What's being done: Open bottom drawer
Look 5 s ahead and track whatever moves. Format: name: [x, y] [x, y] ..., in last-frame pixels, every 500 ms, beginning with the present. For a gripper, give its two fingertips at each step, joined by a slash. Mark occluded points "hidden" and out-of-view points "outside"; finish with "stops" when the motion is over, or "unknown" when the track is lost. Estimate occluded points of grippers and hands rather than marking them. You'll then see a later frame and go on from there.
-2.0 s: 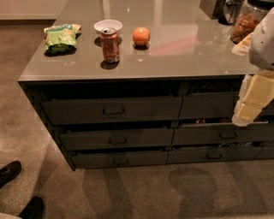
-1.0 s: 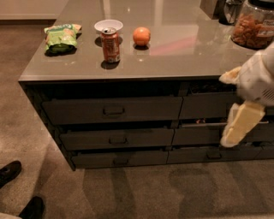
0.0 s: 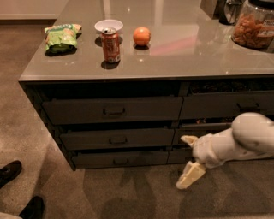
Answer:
robot gripper: [181, 138]/[179, 187] [167, 148]/[164, 191] [152, 158]/[150, 195] [150, 158]/[148, 194] [146, 156]/[143, 189] [145, 156]/[138, 187] [143, 154]/[134, 183] [139, 152]/[130, 178] [137, 151]/[127, 174] [135, 152]/[126, 170] [132, 156]/[127, 167]

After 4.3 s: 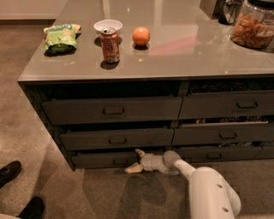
dark gray drawer: [120, 159] [120, 161] [120, 163] [119, 165] [119, 165] [119, 165] [119, 165] [119, 165] [119, 166] [119, 170] [119, 171]
robot gripper: [136, 150]/[126, 171] [133, 154]/[127, 168] [130, 159]/[127, 166] [128, 161]/[127, 165] [131, 158]/[126, 175] [136, 157]/[129, 183] [140, 158]/[131, 188] [142, 160]/[134, 185] [141, 164]/[137, 178] [140, 171]/[138, 181] [139, 173]/[137, 184]

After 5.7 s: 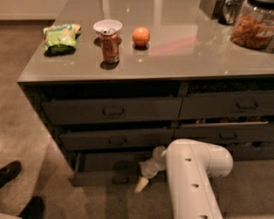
dark gray drawer: [119, 168] [119, 168] [119, 169] [119, 171] [119, 172] [119, 172] [119, 175] [119, 177] stops
robot gripper: [139, 163]/[136, 191] [138, 164]/[139, 193] [137, 166]/[138, 192] [136, 172]/[138, 190] [135, 174]/[138, 191] [136, 174]/[147, 201] [139, 179]/[153, 207] [140, 181]/[155, 211] [141, 183]/[156, 215] [141, 185]/[156, 217] [142, 187]/[157, 217]

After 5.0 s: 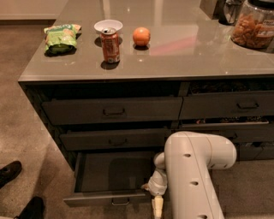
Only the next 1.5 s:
robot gripper: [142, 187]/[157, 217] [144, 191]/[159, 217] [145, 192]/[160, 217] [148, 189]/[162, 217]

